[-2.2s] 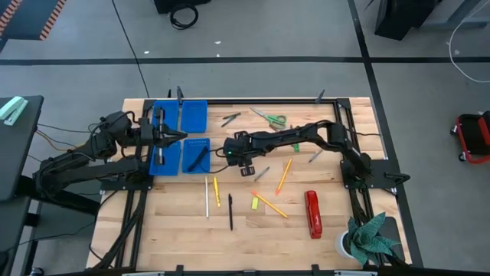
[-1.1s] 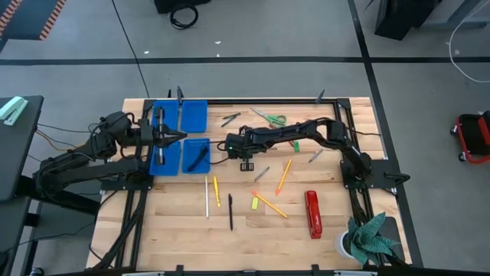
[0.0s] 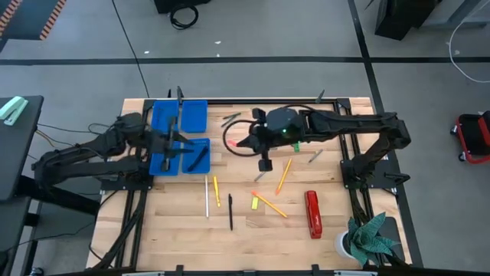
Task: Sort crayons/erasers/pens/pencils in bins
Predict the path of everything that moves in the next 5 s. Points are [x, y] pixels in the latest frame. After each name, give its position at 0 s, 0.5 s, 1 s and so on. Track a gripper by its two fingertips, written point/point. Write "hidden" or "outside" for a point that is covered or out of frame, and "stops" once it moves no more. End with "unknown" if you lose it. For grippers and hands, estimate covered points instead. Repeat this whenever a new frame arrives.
pink eraser: [234, 143] [227, 155] [224, 150] [224, 150] [214, 135] [204, 121] [196, 108] [195, 104] [196, 107] stops
robot's left gripper: [197, 145]/[196, 151] [220, 144]/[217, 158] [227, 144]/[225, 156] [227, 147]/[226, 152] [227, 145]/[227, 147] [210, 129]/[210, 131] [196, 107]/[196, 108] [194, 105]/[195, 106] [196, 108]/[198, 110] [193, 106]/[201, 113] [195, 108]/[202, 115]
robot's right gripper: [237, 146]/[237, 146] [229, 156]/[229, 156] [228, 152]/[228, 152] [228, 151]/[228, 151] [228, 151]/[228, 150] [245, 158]/[245, 152] [252, 175]/[253, 168] [257, 182]/[258, 175] [252, 182]/[253, 176] stops

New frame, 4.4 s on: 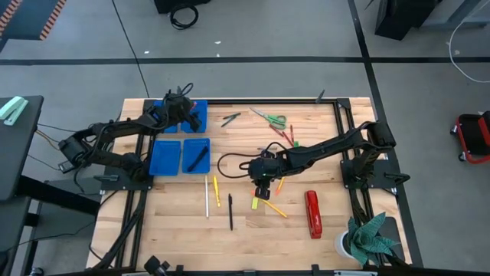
robot's left gripper: [193, 106]/[200, 112] [195, 108]/[202, 115] [195, 112]/[200, 116] [196, 113]/[198, 115] [193, 110]/[199, 117] [196, 117]/[198, 121] [198, 116]/[199, 120] [194, 113]/[195, 120] [197, 113]/[198, 118] [196, 110]/[197, 114] [219, 128]/[220, 134]
robot's right gripper: [252, 182]/[253, 176] [252, 182]/[253, 176] [252, 182]/[253, 176] [252, 182]/[253, 176] [252, 181]/[253, 175] [236, 163]/[237, 157] [232, 126]/[235, 120] [230, 131]/[232, 124] [229, 137]/[231, 131] [233, 148]/[234, 142] [246, 163]/[248, 157]

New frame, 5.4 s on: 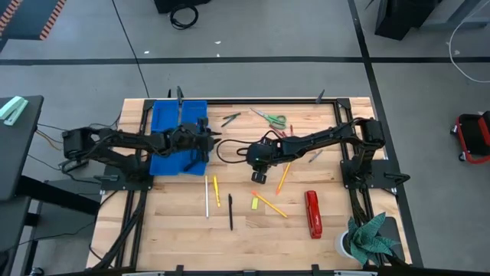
robot's left gripper: [222, 134]/[222, 139] [217, 124]/[218, 129] [208, 121]/[209, 124] [199, 134]/[199, 137] [201, 138]/[201, 144] [203, 138]/[203, 142] [200, 143]/[200, 146] [200, 143]/[200, 146] [199, 142]/[199, 144] [202, 141]/[202, 143] [201, 139]/[201, 143]
robot's right gripper: [252, 166]/[254, 160] [253, 171]/[254, 165] [260, 174]/[261, 168] [277, 177]/[277, 170] [284, 171]/[283, 164] stops

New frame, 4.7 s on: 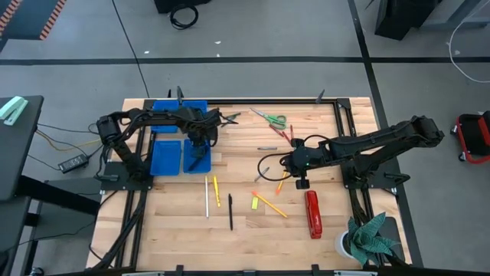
robot's left gripper: [202, 141]/[202, 143] [201, 138]/[201, 144] [206, 131]/[207, 138] [224, 135]/[224, 139] [234, 131]/[235, 134] [226, 123]/[227, 125] stops
robot's right gripper: [284, 171]/[283, 164] [284, 171]/[283, 164] [284, 171]/[284, 164] [276, 200]/[273, 193] [257, 206]/[255, 199] [251, 211]/[250, 204] [254, 208]/[254, 201] [257, 211]/[256, 204] [256, 206]/[255, 200] [255, 205]/[254, 201] [253, 203]/[253, 202]

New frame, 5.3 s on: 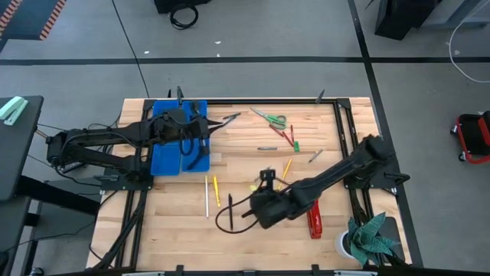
yellow-green eraser: [254, 189] [258, 181] [261, 173] [260, 170] [258, 170] [257, 170] [256, 170] [257, 167] [253, 154] [243, 134] [218, 113]
robot's left gripper: [223, 124]/[223, 125] [229, 145]/[228, 148] [249, 151]/[245, 162] [254, 162]/[250, 173] [257, 165]/[253, 173] [256, 166]/[255, 171] [256, 168]/[255, 169] [256, 163]/[256, 165] [255, 156]/[255, 158] [241, 129]/[241, 131] [212, 99]/[213, 101]
robot's right gripper: [254, 192]/[254, 192] [264, 177]/[264, 177] [263, 176]/[263, 176] [260, 174]/[261, 174] [258, 174]/[258, 174] [258, 173]/[258, 173] [258, 173]/[258, 173] [259, 173]/[259, 173] [263, 175]/[265, 168] [279, 187]/[280, 180] [288, 181]/[290, 175]

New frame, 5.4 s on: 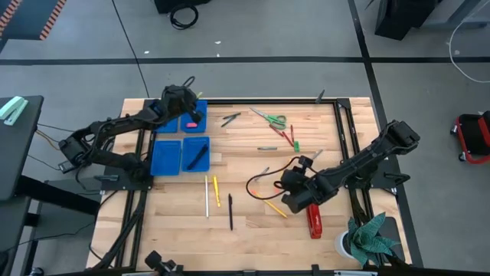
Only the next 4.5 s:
yellow-green eraser: [198, 96] [197, 108] [197, 118] hidden [198, 126] hidden hidden [198, 126] stops
robot's left gripper: [198, 98]/[200, 100] [196, 111]/[197, 112] [196, 118]/[197, 119] [196, 115]/[199, 117] [199, 109]/[203, 113] [217, 111]/[219, 115] [202, 109]/[203, 111] [198, 109]/[199, 110] stops
robot's right gripper: [283, 177]/[285, 171] [280, 179]/[282, 173] [280, 179]/[282, 173] [280, 179]/[282, 173] [270, 170]/[272, 164] [266, 167]/[268, 162] [260, 177]/[259, 171] [263, 174]/[261, 169] stops

